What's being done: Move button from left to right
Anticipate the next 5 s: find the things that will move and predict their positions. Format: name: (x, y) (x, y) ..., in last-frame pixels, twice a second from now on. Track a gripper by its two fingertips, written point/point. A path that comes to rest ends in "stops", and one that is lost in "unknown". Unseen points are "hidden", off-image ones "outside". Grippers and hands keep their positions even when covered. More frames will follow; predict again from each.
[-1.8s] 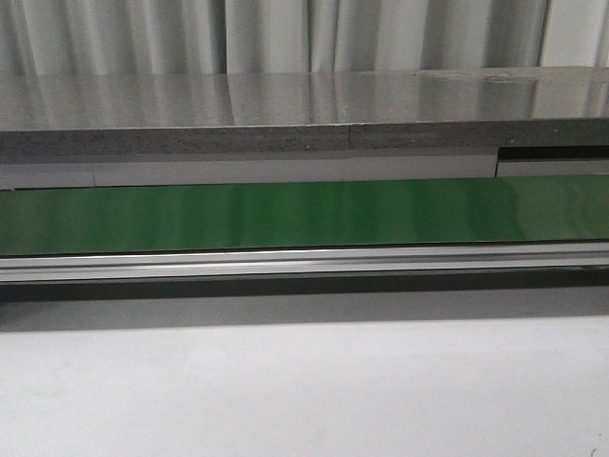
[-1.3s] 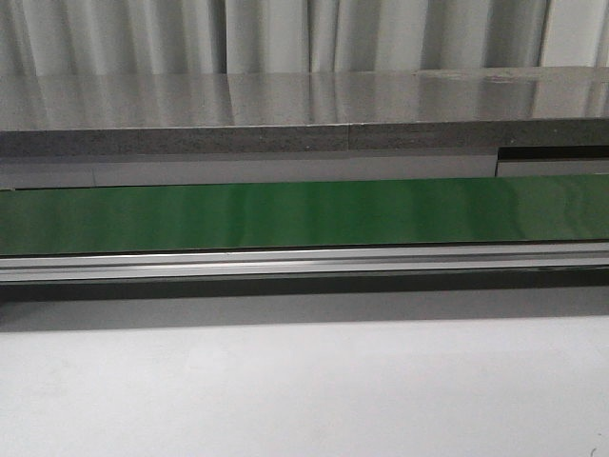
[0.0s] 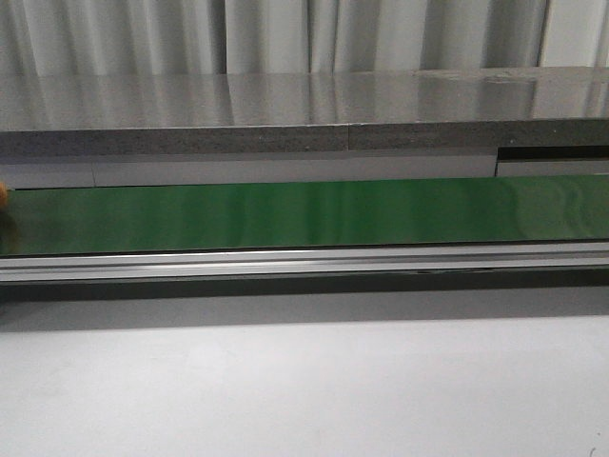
black push button with yellow cap: (2, 196) (25, 201) (48, 205) (83, 206) (126, 205) (168, 204) (211, 203) (253, 201) (295, 200) (336, 199) (373, 199)
robot's right gripper: outside outside outside outside outside outside outside outside outside outside (461, 119)/(532, 132)

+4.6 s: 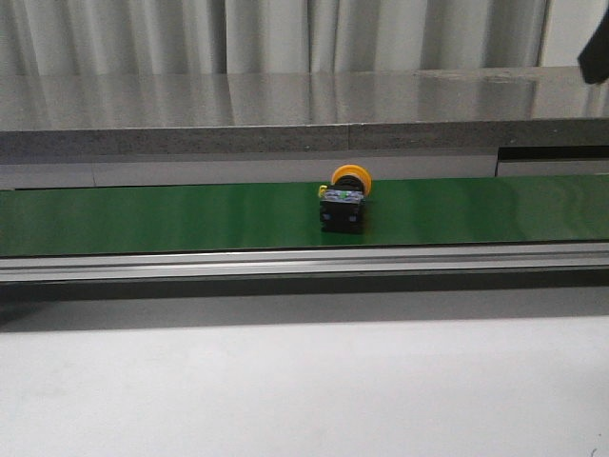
black push button with yellow cap: (344, 199) (380, 199) (416, 198) (439, 195) hidden hidden hidden hidden hidden hidden hidden
robot's right gripper: (602, 62)/outside (438, 128)/(505, 140) (399, 183)/(458, 189) (418, 178)/(456, 180) outside outside outside outside outside outside outside

